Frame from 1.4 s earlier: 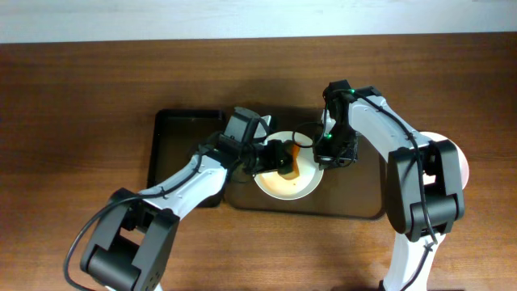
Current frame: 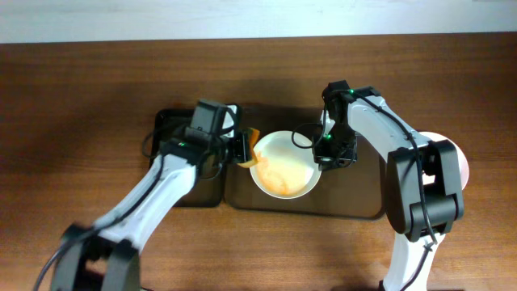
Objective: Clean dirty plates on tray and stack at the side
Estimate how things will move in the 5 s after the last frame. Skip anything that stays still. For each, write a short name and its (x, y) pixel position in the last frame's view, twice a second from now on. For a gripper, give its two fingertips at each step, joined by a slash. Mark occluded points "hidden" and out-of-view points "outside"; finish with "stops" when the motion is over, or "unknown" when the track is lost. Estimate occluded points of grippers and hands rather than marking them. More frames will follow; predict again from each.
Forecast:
white plate: (286, 165) (286, 164) (291, 151) (298, 130) (338, 123) (422, 140) (430, 163) stops
orange and green sponge: (249, 149) (203, 156) (195, 159) (195, 157) (195, 157) (195, 157) (195, 157) (195, 157) (195, 157) (193, 155) (185, 155)
large brown tray: (305, 162) (305, 162) (305, 162) (305, 162) (305, 162) (305, 162) (305, 162) (302, 162) (295, 162) (287, 162) (279, 162)
small black tray: (187, 158) (187, 158) (187, 158) (187, 158) (187, 158) (187, 158) (187, 158) (185, 159) (180, 160) (171, 161) (163, 162)
robot's left gripper: (247, 143)/(247, 143) (191, 151)/(191, 151) (190, 151)/(190, 151) (190, 150)/(190, 150) (190, 151)/(190, 151) (190, 151)/(190, 151) (190, 151)/(190, 151) (190, 151)/(190, 151) (190, 152)/(190, 152) (189, 152)/(189, 152) (174, 152)/(175, 152)
robot's right gripper: (320, 169)/(321, 169) (317, 168)/(318, 168) (348, 137)/(349, 137) (326, 123)/(326, 123) (374, 124)/(374, 124) (463, 156)/(463, 157) (429, 142)/(430, 143) (391, 137)/(391, 137) (381, 148)/(381, 148) (365, 146)/(365, 146) (362, 152)/(374, 152)

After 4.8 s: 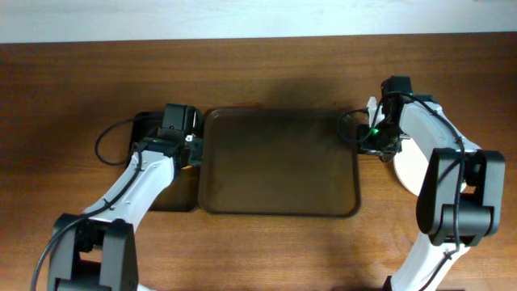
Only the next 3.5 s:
orange and green sponge: (191, 154) (171, 158) stops
robot's left gripper: (182, 145)/(182, 145) (153, 144)/(191, 146) (148, 176)/(190, 175) (135, 191)/(180, 189) (135, 191)/(180, 189) (135, 191)/(180, 189) (135, 192)/(180, 190) (131, 177)/(175, 178)
robot's right gripper: (359, 151)/(367, 152) (350, 147)/(386, 150) (358, 172)/(397, 173) (375, 181)/(420, 179) (373, 174)/(423, 163) (353, 185)/(394, 176) stops

